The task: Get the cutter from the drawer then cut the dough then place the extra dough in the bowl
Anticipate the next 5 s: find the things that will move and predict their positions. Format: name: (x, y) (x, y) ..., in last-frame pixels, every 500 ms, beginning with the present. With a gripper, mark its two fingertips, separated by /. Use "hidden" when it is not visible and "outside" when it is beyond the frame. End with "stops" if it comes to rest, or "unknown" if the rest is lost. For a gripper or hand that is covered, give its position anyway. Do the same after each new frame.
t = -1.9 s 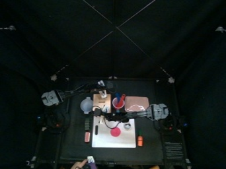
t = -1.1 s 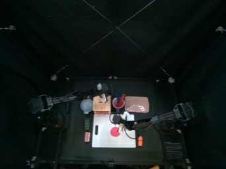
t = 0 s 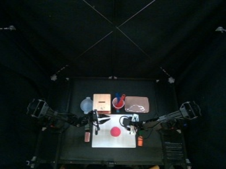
round metal cutter: (127, 126) (127, 126) (126, 126) hidden hidden hidden hidden hidden hidden hidden (115, 131)
left gripper: (111, 119)/(110, 116) (110, 119)/(109, 117) (107, 119)/(106, 117) (104, 118)/(104, 117) (103, 118)/(103, 116) (103, 118)/(103, 116) (103, 118)/(103, 116) (103, 118)/(103, 116) (105, 119)/(104, 117) (105, 122)/(105, 120) (111, 129)/(111, 126)
right gripper: (126, 129)/(127, 122) (126, 127)/(127, 125) (125, 127)/(125, 125) (117, 130)/(117, 128) (115, 132)/(115, 130) (115, 132)/(115, 130) (115, 132)/(115, 130) (115, 132)/(115, 130) (114, 134)/(115, 129) (114, 134)/(115, 127) (119, 134)/(118, 126)

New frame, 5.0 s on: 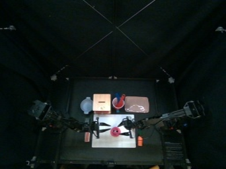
left gripper: (111, 129)/(111, 126) (112, 132)/(113, 129) (112, 132)/(113, 129) stops
right gripper: (119, 134)/(118, 126) (119, 129)/(118, 122) (118, 133)/(117, 125) (117, 135)/(117, 127) (118, 135)/(118, 128) (118, 137)/(118, 129) (118, 137)/(118, 129) (117, 134)/(117, 130) stops

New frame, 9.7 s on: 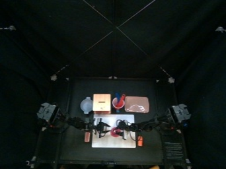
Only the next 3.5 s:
left gripper: (111, 131)/(111, 127) (111, 132)/(111, 128) (112, 133)/(112, 130) (112, 134)/(112, 132) stops

